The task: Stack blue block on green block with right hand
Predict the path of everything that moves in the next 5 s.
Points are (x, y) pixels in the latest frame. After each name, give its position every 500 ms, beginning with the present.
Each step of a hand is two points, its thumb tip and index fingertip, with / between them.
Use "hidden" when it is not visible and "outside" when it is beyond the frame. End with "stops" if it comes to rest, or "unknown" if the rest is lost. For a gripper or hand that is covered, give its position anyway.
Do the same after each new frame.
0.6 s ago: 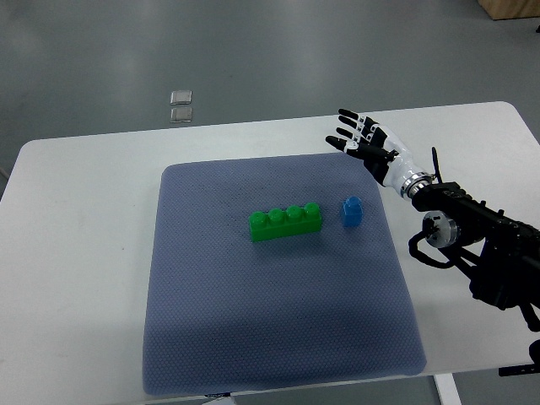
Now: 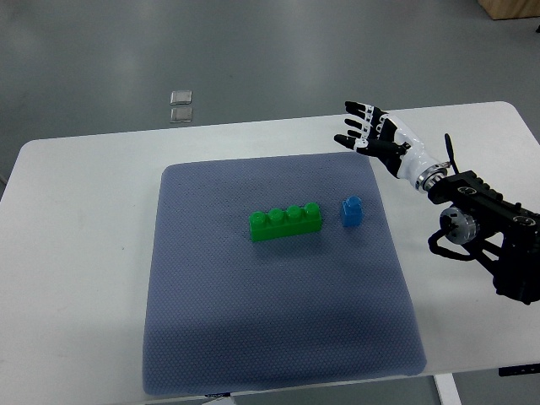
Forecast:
small blue block: (352, 212) (352, 212) (352, 212) (352, 212) (351, 212) (350, 212) (349, 212) (349, 211) (342, 202) (332, 190) (311, 181)
five-fingered robot hand: (359, 150)/(335, 138) (370, 179)/(350, 148) (377, 205)/(360, 160) (365, 220)/(348, 179) (359, 223)/(342, 185) (350, 227)/(336, 193) (353, 225)/(339, 196) (351, 224)/(339, 200) (341, 214)/(332, 190) (330, 202)/(324, 177) (310, 193)/(304, 166)

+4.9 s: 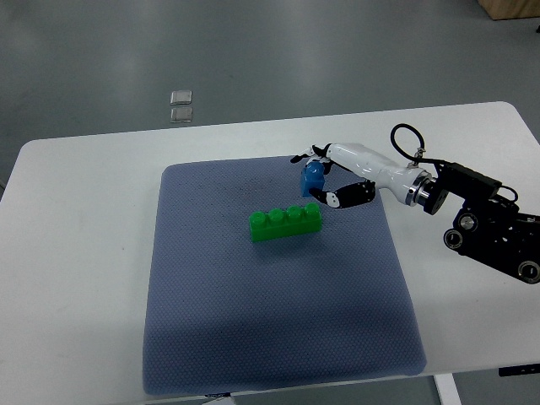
small blue block: (312, 180) (306, 188) (300, 197) (294, 205) (294, 207) stops
five-fingered robot hand: (311, 192)/(305, 165) (305, 200)/(299, 174) (300, 208)/(292, 183) (294, 217)/(286, 192) (293, 218)/(285, 194) (292, 219)/(285, 195) (292, 221)/(283, 195) (294, 225)/(279, 194) (296, 225)/(274, 188) (295, 211)/(271, 166) (307, 165)/(293, 115)

